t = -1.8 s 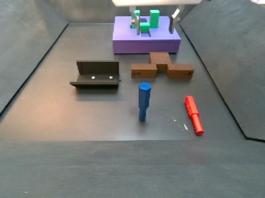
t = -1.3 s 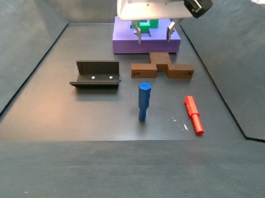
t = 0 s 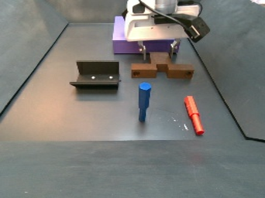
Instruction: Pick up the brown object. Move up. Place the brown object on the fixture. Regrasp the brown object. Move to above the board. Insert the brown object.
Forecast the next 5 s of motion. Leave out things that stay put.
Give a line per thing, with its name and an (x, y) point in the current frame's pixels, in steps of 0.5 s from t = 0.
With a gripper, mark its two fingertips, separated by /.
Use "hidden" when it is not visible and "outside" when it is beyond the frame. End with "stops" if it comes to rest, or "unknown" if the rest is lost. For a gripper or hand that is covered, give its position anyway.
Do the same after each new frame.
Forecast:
brown T-shaped block: (162, 67) (162, 67) (160, 66) (158, 66) (158, 65) (159, 63) (160, 56) (157, 48) (147, 38) (137, 29) (127, 25)
gripper: (144, 58)/(168, 56) (144, 59)/(169, 58) (151, 59)/(162, 58) (150, 59)/(161, 59) (149, 59)/(160, 59) (149, 53)/(160, 53) (151, 45)/(163, 45) (148, 44)/(160, 43) (138, 27)/(151, 25) (129, 17)/(141, 15) (118, 10)/(131, 9)

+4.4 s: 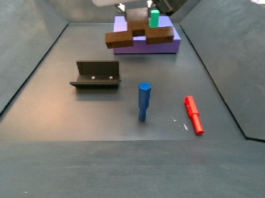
brown T-shaped block: (139, 30) (129, 25) (118, 25) (112, 39) (105, 53) (104, 65) (95, 66) (92, 67) stops
gripper: (131, 18)/(143, 16) (121, 9)/(134, 8) (111, 6)/(124, 6) (98, 7)/(112, 9) (97, 29)/(111, 31) (96, 47)/(110, 47) (88, 48)/(102, 49) (87, 48)/(101, 50) (78, 50)/(107, 50) (73, 32)/(104, 34) (64, 28)/(95, 29)

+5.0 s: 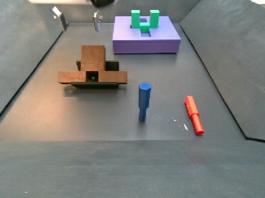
gripper: (64, 28)/(95, 29) (52, 29)/(84, 30) (54, 39)/(88, 39) (67, 41)/(101, 41) (72, 46)/(105, 46) (78, 50)/(109, 50) (80, 53)/(110, 53) (77, 58)/(107, 59) (77, 60)/(107, 60) (80, 61)/(109, 61) (88, 61)/(101, 61)

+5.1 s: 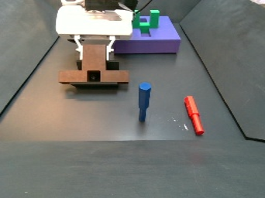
brown T-shaped block: (94, 67) (93, 67) (93, 63) (86, 37) (78, 0) hidden hidden hidden hidden hidden hidden
gripper: (88, 61)/(101, 61) (86, 60)/(99, 60) (88, 61)/(101, 61) (78, 29)/(94, 29) outside outside outside outside outside outside outside

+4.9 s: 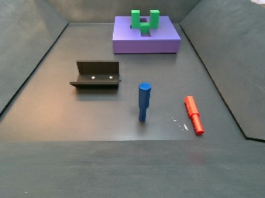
brown T-shaped block: hidden hidden hidden hidden (142, 5) (142, 5) (141, 8) (143, 10) (145, 12) (144, 18) (145, 20)
gripper: outside outside outside outside outside outside outside outside outside (142, 4)/(143, 7) (143, 5)/(144, 8)

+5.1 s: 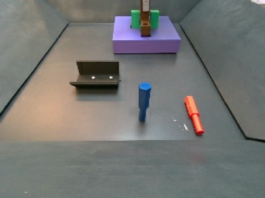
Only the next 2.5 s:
brown T-shaped block: (145, 20) (146, 19) (144, 19) (146, 22) (145, 23) (145, 26)
gripper: (143, 5)/(144, 8) (144, 3)/(144, 7) (142, 4)/(142, 7) (146, 8)/(147, 11) (142, 8)/(143, 12) (142, 13)/(143, 16)

